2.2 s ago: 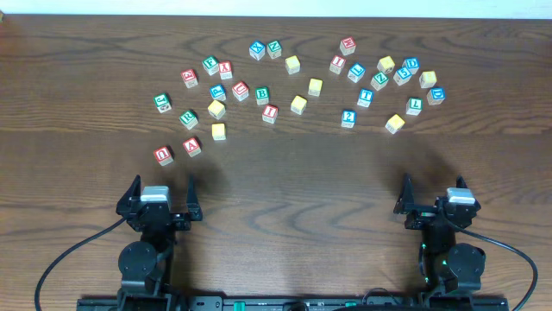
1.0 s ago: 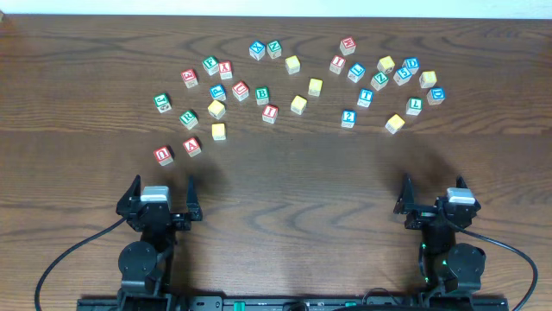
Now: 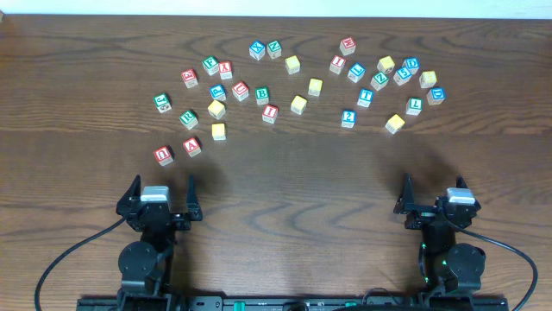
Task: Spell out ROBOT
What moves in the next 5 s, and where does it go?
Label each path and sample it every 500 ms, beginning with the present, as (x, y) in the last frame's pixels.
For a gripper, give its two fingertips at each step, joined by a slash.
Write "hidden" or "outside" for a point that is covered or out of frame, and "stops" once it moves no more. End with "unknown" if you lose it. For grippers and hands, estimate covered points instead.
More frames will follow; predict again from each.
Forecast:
robot's left gripper: (141, 177)/(189, 176) (141, 176)/(189, 176) (152, 175)/(199, 178) (149, 132)/(198, 135) (140, 70)/(191, 70) (143, 81)/(192, 79) (153, 92)/(196, 81) (151, 93)/(191, 75) (153, 107)/(190, 88) (157, 110)/(192, 91) (159, 112)/(194, 92)

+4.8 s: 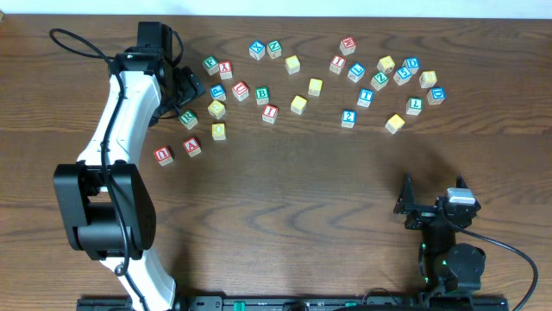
robot's left gripper: (158, 112)/(192, 92) (171, 119)/(205, 101) (175, 125)/(209, 109) (176, 123)/(204, 110) (174, 123)/(202, 110) (169, 124)/(195, 110) (170, 124)/(195, 109) (176, 124)/(200, 109) (176, 122)/(198, 108) (177, 129)/(198, 115) (179, 124)/(196, 114)

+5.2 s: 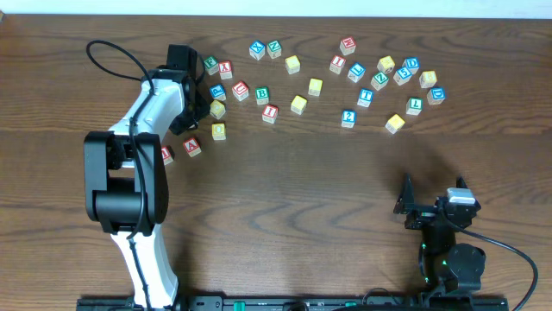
robot's left gripper: (180, 124)/(195, 114) (182, 122)/(193, 116) (183, 122)/(192, 116) (184, 122)/(192, 116) (174, 104)/(183, 99) (182, 97)/(194, 93) (208, 136)/(220, 135) (228, 155)/(239, 155) (232, 162)/(242, 161) (235, 161)/(246, 161) (237, 161)/(247, 161)

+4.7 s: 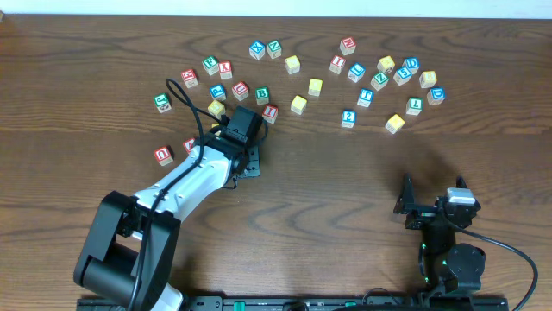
robot's left gripper: (236, 164)/(246, 164) (235, 158)/(245, 158) (231, 156)/(241, 156) (233, 157)/(243, 157) (233, 157)/(243, 157) (232, 157)/(245, 157) (228, 157)/(249, 157) (227, 157)/(249, 157) (227, 140)/(251, 140) (222, 115)/(250, 116) (209, 111)/(238, 112)

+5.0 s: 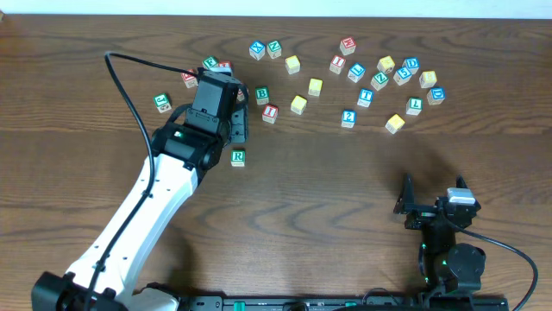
robot's left gripper: (209, 111)/(238, 112) (204, 121)/(230, 122) (189, 110)/(215, 108) (194, 117)/(219, 115) (195, 118)/(220, 116) (195, 121)/(221, 120) (203, 133)/(226, 132) (213, 128)/(236, 128) (211, 126)/(234, 126) stops

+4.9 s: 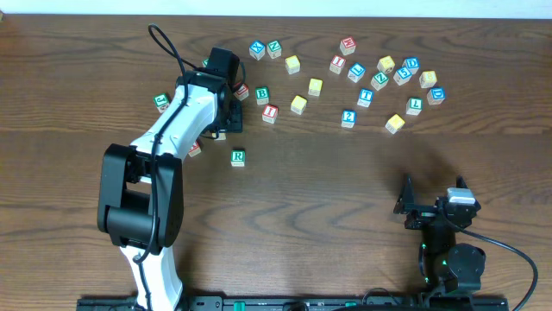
robot's left gripper: (209, 124)/(232, 125) (204, 124)/(226, 124) (206, 125)/(227, 124) (208, 131)/(228, 130) (212, 131)/(225, 130) (214, 130)/(223, 130) (213, 131)/(223, 131) (207, 107)/(217, 106) (229, 115)/(240, 115) (246, 140)/(257, 141) (247, 146)/(257, 146)

